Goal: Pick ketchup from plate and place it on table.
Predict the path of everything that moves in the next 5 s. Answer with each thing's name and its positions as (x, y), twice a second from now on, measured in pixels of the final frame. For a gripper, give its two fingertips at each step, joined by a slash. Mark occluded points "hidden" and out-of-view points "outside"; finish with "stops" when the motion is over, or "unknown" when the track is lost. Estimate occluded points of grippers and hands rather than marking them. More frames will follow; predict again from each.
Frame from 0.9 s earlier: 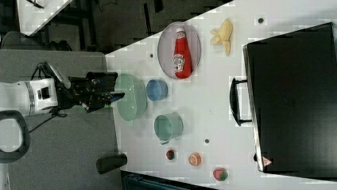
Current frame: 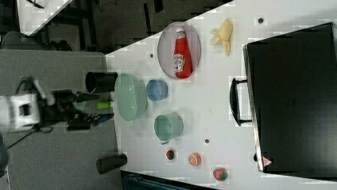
red ketchup bottle: (182, 56) (182, 56) (182, 56) (182, 56) (182, 56) (181, 55) (176, 51) (166, 50) (162, 66) (159, 81) (169, 95)
robot gripper: (114, 115)/(100, 97) (138, 96)/(127, 85) (162, 77)/(155, 73) (180, 68)/(173, 65) (187, 66)/(180, 63) (191, 65)/(184, 63) (189, 60)/(182, 58) (180, 60)/(173, 59) (176, 78)/(169, 77) (172, 95)/(164, 94) (181, 109)/(173, 108)

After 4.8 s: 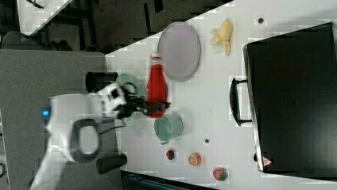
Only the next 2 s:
red ketchup bottle: (156, 90) (187, 102) (198, 106) (200, 107) (202, 109)
robot gripper: (170, 105)/(162, 104) (198, 115)/(190, 114) (188, 116)/(179, 111) (164, 113)/(151, 103) (139, 110)/(123, 94)

